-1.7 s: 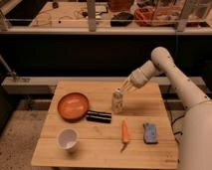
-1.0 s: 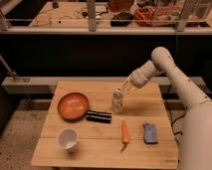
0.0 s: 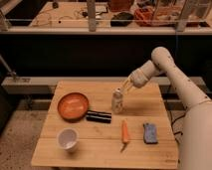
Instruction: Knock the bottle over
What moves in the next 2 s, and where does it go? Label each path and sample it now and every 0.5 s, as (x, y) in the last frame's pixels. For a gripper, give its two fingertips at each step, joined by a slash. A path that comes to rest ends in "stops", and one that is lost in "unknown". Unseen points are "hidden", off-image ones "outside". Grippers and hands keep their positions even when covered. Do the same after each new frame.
small clear plastic bottle: (117, 102) (117, 102) (115, 101) (108, 102) (116, 96)
robot's right gripper: (121, 92)/(120, 91) (120, 94)/(119, 93) (117, 91)/(116, 90) (108, 89)/(107, 88) (101, 90)/(99, 88)

